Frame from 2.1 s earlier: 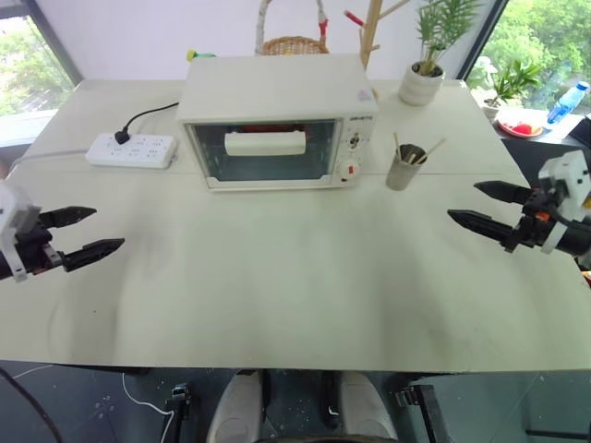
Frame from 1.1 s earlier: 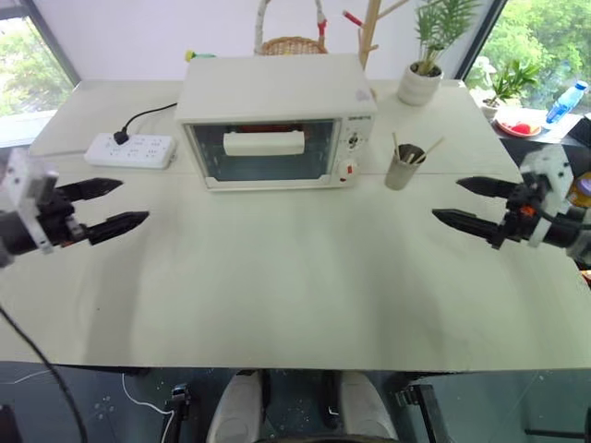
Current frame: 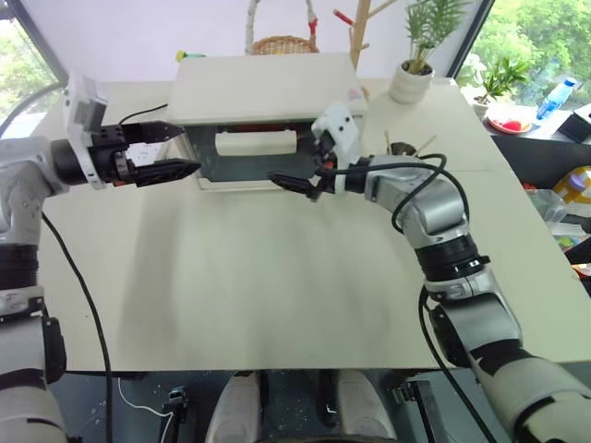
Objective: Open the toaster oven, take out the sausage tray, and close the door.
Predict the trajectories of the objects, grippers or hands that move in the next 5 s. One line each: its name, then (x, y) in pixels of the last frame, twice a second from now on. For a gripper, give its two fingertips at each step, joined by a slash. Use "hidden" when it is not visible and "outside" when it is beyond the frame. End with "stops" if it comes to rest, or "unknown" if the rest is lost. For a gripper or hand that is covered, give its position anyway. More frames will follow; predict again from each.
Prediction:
glass oven door with white handle: (257, 151) (249, 167) (247, 183) (252, 194) (258, 205) (261, 216) (261, 218) (262, 218) (258, 219) stops
white toaster oven: (268, 122) (261, 122) (256, 123) (259, 123) (264, 123) (265, 124) (264, 123) (266, 123) (261, 123) (256, 123) (256, 123)
left gripper: (185, 129)/(201, 165) (183, 113)/(203, 146) (202, 151)/(205, 158) (213, 184)/(214, 189) (220, 208)/(220, 212) (223, 219)/(222, 222) (210, 202)/(209, 206) (194, 188)/(192, 192) (197, 189)/(195, 193) (199, 184)/(197, 187) (196, 177)/(194, 181)
right gripper: (288, 145)/(268, 176) (275, 162)/(255, 200) (274, 191)/(255, 229) (302, 205)/(283, 242) (348, 223)/(330, 260) (352, 191)/(329, 229) (314, 156)/(298, 190) (273, 143)/(271, 166) (268, 144)/(267, 165) (267, 141)/(266, 163) (252, 138)/(252, 159)

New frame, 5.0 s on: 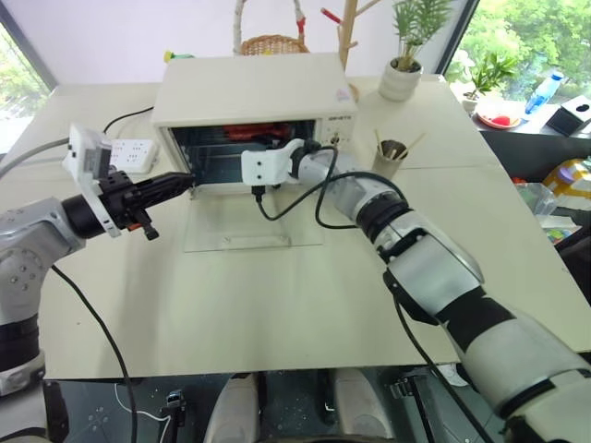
glass oven door with white handle: (254, 220) (253, 221) (255, 220) (254, 221) (253, 221) (251, 222) (247, 223) (246, 223) (245, 223) (241, 224) (239, 225)
ridged metal tray: (247, 134) (246, 134) (248, 134) (245, 133) (245, 133) (242, 133) (237, 136) (236, 137) (235, 138) (230, 141) (228, 142)
white toaster oven: (256, 123) (255, 123) (257, 123) (255, 122) (254, 122) (252, 122) (246, 124) (245, 124) (243, 125) (239, 125) (237, 126)
red sausage: (256, 136) (255, 136) (257, 136) (255, 135) (254, 135) (252, 136) (246, 139) (245, 141) (244, 143) (240, 146) (238, 148)
red sausage: (249, 128) (248, 128) (250, 128) (248, 127) (247, 127) (245, 128) (240, 130) (238, 132) (236, 134) (233, 137) (230, 139)
red sausage: (284, 127) (284, 127) (285, 127) (283, 126) (282, 127) (280, 128) (275, 130) (274, 131) (272, 133) (269, 136) (267, 138)
left gripper: (196, 177)/(194, 181) (186, 172)/(184, 175) (181, 168)/(179, 172) (179, 168)/(177, 172) (178, 166)/(176, 169) (175, 165)/(173, 169) (174, 170)/(173, 174) (174, 154)/(173, 158) (174, 138)/(173, 142) (172, 107)/(170, 111) (173, 102)/(172, 107)
right gripper: (252, 138)/(252, 159) (261, 140)/(260, 158) (271, 138)/(268, 152) (270, 138)/(269, 144) (269, 139)/(268, 143) (267, 140)/(266, 145) (263, 143)/(262, 147) (261, 145)/(260, 149) (260, 147)/(259, 151) (256, 151)/(255, 154) (254, 153)/(253, 156)

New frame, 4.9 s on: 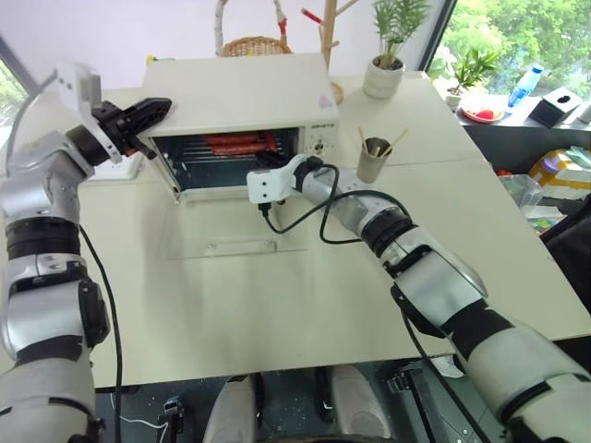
ridged metal tray: (229, 142) (222, 144) (224, 141) (226, 147) (230, 155) (237, 167) (238, 175) (249, 208) (239, 246) (247, 266) (249, 270)
white toaster oven: (238, 126) (231, 126) (232, 126) (232, 123) (235, 119) (248, 119) (246, 120) (245, 121) (256, 123) stops
red sausage: (239, 148) (231, 150) (234, 148) (233, 159) (234, 173) (244, 186) (248, 196) (263, 226) (263, 262) (271, 280) (275, 281)
red sausage: (232, 138) (224, 140) (227, 138) (226, 148) (226, 161) (236, 174) (238, 183) (249, 214) (246, 249) (253, 268) (258, 269)
red sausage: (269, 138) (261, 139) (263, 138) (263, 146) (264, 157) (274, 170) (278, 174) (288, 200) (284, 226) (290, 243) (294, 246)
left gripper: (172, 101)/(170, 105) (180, 108)/(178, 113) (190, 132)/(188, 137) (193, 127)/(191, 131) (199, 124)/(197, 128) (198, 125)/(196, 129) (191, 119)/(188, 124) (141, 138)/(151, 147) (168, 242)/(164, 246) (213, 254)/(203, 267) (219, 258)/(212, 268)
right gripper: (255, 152)/(254, 156) (248, 154)/(248, 158) (250, 151)/(249, 155) (249, 164)/(249, 168) (249, 179)/(249, 184) (260, 194)/(260, 198) (265, 202)/(267, 207) (281, 230)/(284, 235) (284, 260)/(289, 267) (292, 276)/(296, 283) (297, 278)/(301, 284)

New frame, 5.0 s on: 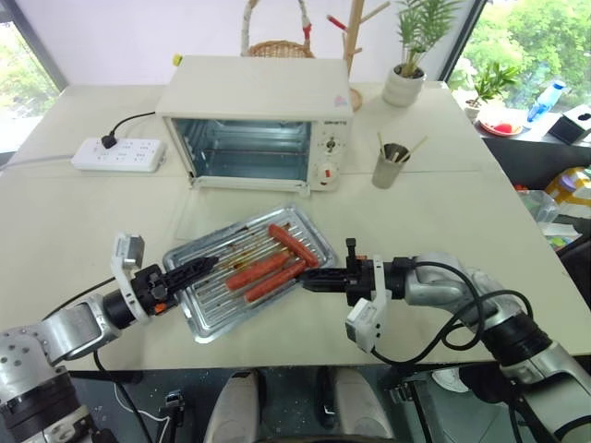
glass oven door with white handle: (245, 217) (245, 217) (246, 218) (246, 218) (248, 218) (245, 218) (243, 218) (242, 151) stops
ridged metal tray: (249, 270) (233, 274) (217, 278) (170, 259) (50, 223) (22, 205) (29, 203) (52, 209) (136, 246) (235, 287) (252, 276)
red sausage: (275, 281) (266, 283) (257, 285) (214, 262) (94, 216) (68, 198) (75, 196) (93, 203) (179, 245) (260, 306) (270, 298)
red sausage: (258, 269) (245, 272) (232, 275) (186, 256) (60, 221) (34, 204) (42, 202) (62, 207) (151, 244) (242, 289) (255, 279)
red sausage: (294, 246) (278, 246) (263, 246) (214, 223) (74, 185) (42, 169) (50, 168) (72, 174) (174, 215) (277, 271) (290, 269)
left gripper: (219, 258)/(212, 268) (204, 264)/(198, 274) (189, 269)/(184, 279) (139, 258)/(136, 269) (5, 240)/(5, 253) (0, 229)/(0, 239) (0, 226)/(0, 236) (13, 226)/(14, 236) (106, 249)/(103, 258) (206, 269)/(199, 276) (223, 257)/(216, 262)
right gripper: (297, 278)/(301, 284) (306, 270)/(310, 280) (315, 262)/(319, 277) (319, 264)/(323, 280) (327, 230)/(327, 249) (335, 228)/(338, 234) (308, 232)/(312, 237) (294, 172)/(296, 178) (303, 171)/(306, 176) (339, 203)/(341, 208) (357, 216)/(359, 221)

